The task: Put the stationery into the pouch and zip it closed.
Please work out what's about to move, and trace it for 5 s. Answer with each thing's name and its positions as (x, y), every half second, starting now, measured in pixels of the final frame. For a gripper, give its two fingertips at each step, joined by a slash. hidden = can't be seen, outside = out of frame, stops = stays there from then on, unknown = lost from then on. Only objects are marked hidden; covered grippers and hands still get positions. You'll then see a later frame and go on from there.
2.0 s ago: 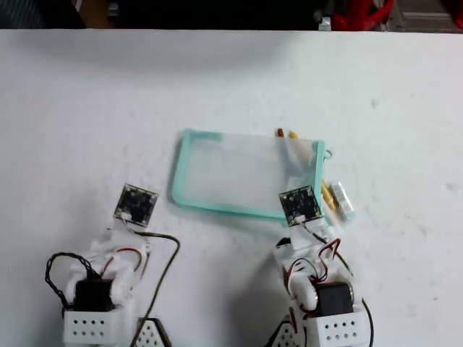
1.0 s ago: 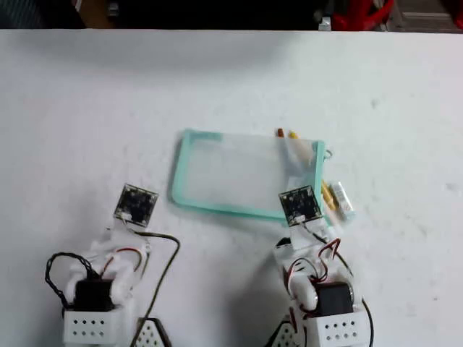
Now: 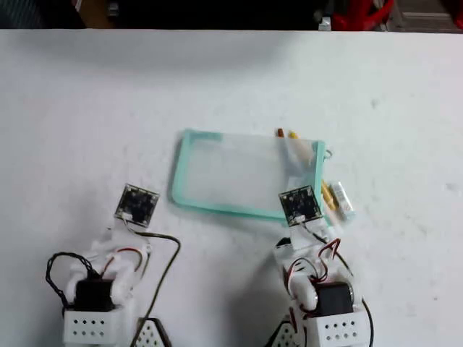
left gripper: (124, 235)/(130, 237) (124, 203)/(130, 205) (128, 174)/(133, 174) (129, 176)/(133, 176) (126, 177)/(131, 178) (126, 177)/(131, 178) (126, 177)/(131, 178) (128, 177)/(133, 177) (129, 177)/(134, 177) (130, 180)/(135, 180) (131, 181)/(136, 183)
right gripper: (287, 239)/(295, 236) (287, 239)/(295, 236) (287, 239)/(295, 236) (287, 239)/(295, 236) (287, 239)/(295, 236) (284, 233)/(295, 230) (274, 206)/(296, 196) (277, 192)/(312, 177) (262, 183)/(283, 170) (260, 180)/(278, 168) (263, 180)/(269, 176)

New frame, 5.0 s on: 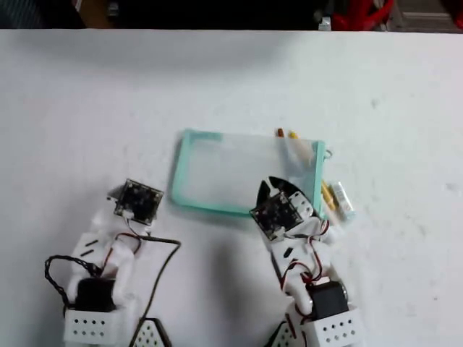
left gripper: (131, 181)/(136, 183) (138, 188)/(143, 190) (135, 190)/(148, 195) (132, 197)/(148, 203) (136, 199)/(153, 205) (132, 189)/(151, 194) (130, 185)/(150, 190) (130, 186)/(151, 192) (134, 193)/(153, 198) (137, 198)/(155, 203) (137, 200)/(156, 205)
right gripper: (263, 180)/(269, 176) (263, 185)/(287, 170) (270, 189)/(294, 175) (269, 192)/(302, 179) (274, 191)/(304, 178) (273, 188)/(303, 177) (273, 187)/(304, 175) (273, 186)/(305, 174) (273, 186)/(310, 171) (273, 186)/(308, 172) (305, 181)/(339, 175)

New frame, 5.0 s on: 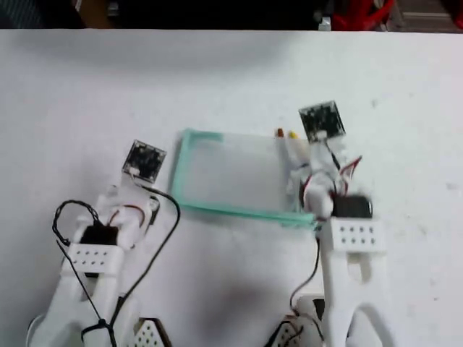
translucent pouch with mint trim: (249, 176) (249, 176) (250, 172) (233, 173) (223, 174) (222, 174) (222, 174) (222, 174) (222, 174) (222, 174) (216, 161)
right gripper: (305, 181)/(339, 175) (310, 180)/(339, 176) (310, 167)/(332, 166) (299, 170)/(319, 166) (284, 175)/(306, 168) (280, 198)/(297, 185) (287, 225)/(291, 205) (279, 226)/(279, 201) (274, 223)/(275, 196) (268, 219)/(269, 187) (258, 194)/(260, 182)

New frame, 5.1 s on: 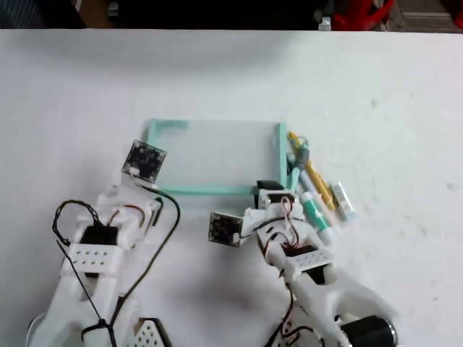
translucent pouch with mint trim: (215, 158) (215, 142) (215, 172) (214, 202) (212, 201) (211, 199) (217, 207) (225, 218) (251, 249) (264, 255) (265, 254)
left gripper: (137, 200)/(159, 205) (135, 195)/(172, 205) (150, 182)/(173, 211) (166, 169)/(174, 217) (156, 170)/(168, 218) (147, 171)/(162, 219) (174, 184)/(187, 232) (211, 200)/(219, 248) (223, 199)/(231, 248) (226, 207)/(230, 256) (227, 209)/(229, 258)
right gripper: (256, 189)/(258, 181) (252, 174)/(255, 166) (251, 196)/(255, 189) (251, 218)/(254, 213) (259, 215)/(262, 210) (266, 212)/(270, 207) (264, 220)/(267, 213) (259, 230)/(261, 222) (247, 253)/(249, 245) (272, 234)/(277, 220) (274, 227)/(280, 212)

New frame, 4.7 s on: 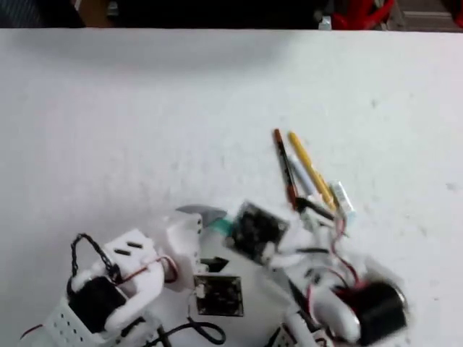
translucent pouch with mint trim: (266, 255) (265, 254) (276, 254) (307, 253) (319, 250) (320, 252) (316, 253) (301, 246) (291, 241) (287, 238) (308, 216)
green and white glue stick: (318, 219) (318, 219) (323, 217) hidden (332, 210) stops
small white eraser: (342, 200) (342, 200) (344, 199) (348, 194) hidden hidden (350, 192) (350, 192) (350, 192) (350, 192) hidden
left gripper: (227, 213)/(229, 262) (226, 207)/(229, 255) (223, 199)/(233, 248) (223, 206)/(233, 254) (224, 214)/(234, 257) (220, 224)/(237, 264) (216, 234)/(239, 272) (216, 235)/(239, 273) (216, 236)/(239, 273) (215, 237)/(239, 274) (205, 219)/(234, 262)
right gripper: (288, 220)/(294, 202) (265, 231)/(271, 219) (278, 237)/(286, 229) (315, 231)/(323, 225) (344, 212)/(359, 205) (365, 237)/(379, 235) (376, 263)/(389, 265) (359, 258)/(372, 262) (350, 254)/(366, 261) (357, 249)/(369, 254) (354, 211)/(364, 213)

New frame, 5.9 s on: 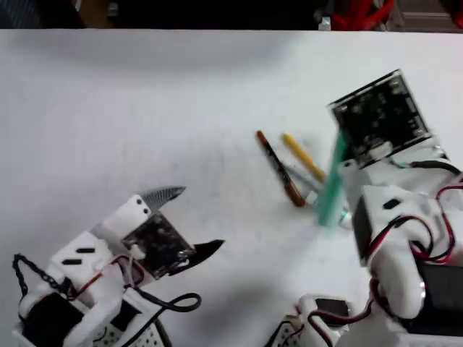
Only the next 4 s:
translucent pouch with mint trim: (347, 177) (286, 179) (241, 185) (221, 197) (224, 192) (230, 187) (228, 188) (224, 187) (227, 190)
left gripper: (186, 187)/(225, 241) (175, 195)/(220, 248) (174, 199)/(221, 250) (188, 196)/(229, 244) (187, 190)/(215, 218) (190, 192)/(205, 199) (193, 193)/(237, 218) (190, 191)/(215, 191) (194, 194)/(218, 196)
right gripper: (349, 143)/(355, 140) (304, 143)/(310, 139) (269, 146)/(277, 140) (250, 155)/(263, 143) (261, 158)/(271, 148) (272, 158)/(279, 151) (267, 155)/(273, 149) (264, 156)/(271, 150) (287, 171)/(293, 164)

